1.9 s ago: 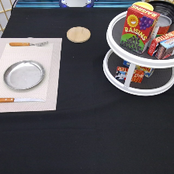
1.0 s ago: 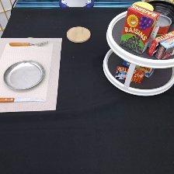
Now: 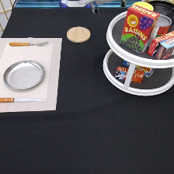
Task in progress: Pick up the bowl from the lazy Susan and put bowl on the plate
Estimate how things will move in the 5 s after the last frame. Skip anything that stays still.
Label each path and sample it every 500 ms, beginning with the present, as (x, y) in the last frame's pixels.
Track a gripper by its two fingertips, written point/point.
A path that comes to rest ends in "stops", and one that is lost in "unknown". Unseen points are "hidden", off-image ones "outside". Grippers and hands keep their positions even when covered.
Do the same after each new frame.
black bowl: (161, 12) (161, 12) (161, 12) (161, 12) (160, 12) (156, 12) (149, 11) (145, 12) stops
gripper: (98, 12)/(119, 6) (102, 21)/(122, 11) (102, 31)/(120, 19) (103, 36)/(119, 24) (102, 40)/(117, 28) (102, 42)/(118, 30) (101, 49)/(117, 37) (102, 54)/(118, 42) (99, 42)/(116, 28) (101, 30)/(117, 16) (101, 33)/(116, 21)

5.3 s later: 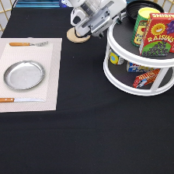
black bowl: (145, 12) (143, 12) (137, 14) (134, 17) (131, 19) (129, 21) stops
gripper: (103, 35)/(119, 24) (104, 37)/(119, 26) (102, 43)/(118, 32) (102, 50)/(119, 38) (104, 55)/(121, 42) (94, 49)/(112, 35) (88, 28)/(108, 12) (95, 10)/outside (100, 11)/outside (102, 12)/(123, 5) (100, 19)/(120, 13)

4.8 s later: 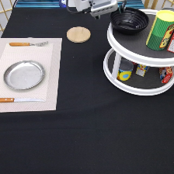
black bowl: (129, 21) (129, 21) (129, 20) (125, 18) (120, 14) (103, 14) (79, 18) (57, 23) (39, 32) (28, 47) (19, 57)
gripper: (100, 17)/(120, 11) (101, 20)/(121, 14) (106, 20)/(117, 17) (112, 16)/(113, 16) (109, 8)/(109, 8) (89, 10)/(89, 10) (65, 12)/(65, 12) (47, 16)/(47, 16) (33, 24)/(33, 24) (28, 38)/(28, 38) (24, 46)/(24, 46)

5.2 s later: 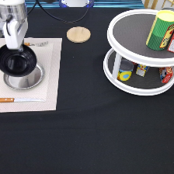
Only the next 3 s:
black bowl: (17, 60) (19, 64) (22, 67) (25, 70) stops
gripper: (22, 50)/(22, 50) (23, 59)/(23, 59) (29, 59)/(29, 60) (30, 61)/(30, 61) (30, 61)/(30, 61) (32, 58)/(29, 64) (28, 46)/(23, 57)

